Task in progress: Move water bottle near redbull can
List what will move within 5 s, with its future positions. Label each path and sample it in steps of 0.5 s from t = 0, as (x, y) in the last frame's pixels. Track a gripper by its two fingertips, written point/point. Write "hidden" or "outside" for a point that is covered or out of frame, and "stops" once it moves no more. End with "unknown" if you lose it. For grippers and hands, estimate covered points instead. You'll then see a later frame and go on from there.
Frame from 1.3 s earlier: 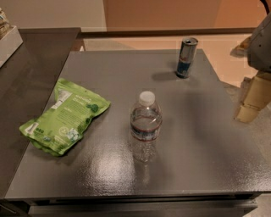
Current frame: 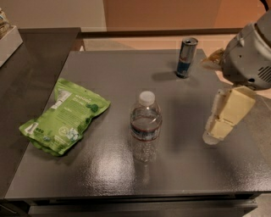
clear plastic water bottle: (146, 128) (146, 128) (146, 128) (147, 126) (149, 119) (152, 112) (161, 91) (173, 74) (184, 64) (192, 59) (197, 58)
robot gripper: (209, 140)/(201, 64) (179, 150)/(173, 75) (161, 157)/(156, 83) (152, 155)/(147, 88) (147, 139)/(145, 91) (142, 122)/(143, 94) (148, 96)/(152, 75) (160, 75)/(164, 58) (171, 63)/(176, 48) (180, 57)/(185, 43) (185, 55)/(190, 42)

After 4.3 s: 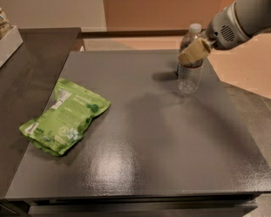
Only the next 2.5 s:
clear plastic water bottle: (191, 60) (195, 59) (200, 58) (201, 60) (201, 62) (202, 63)
robot gripper: (179, 58)/(183, 43) (184, 56)/(188, 42) (189, 54)/(194, 41) (190, 56)/(194, 43) (191, 58)/(195, 44) (191, 59)/(196, 46)

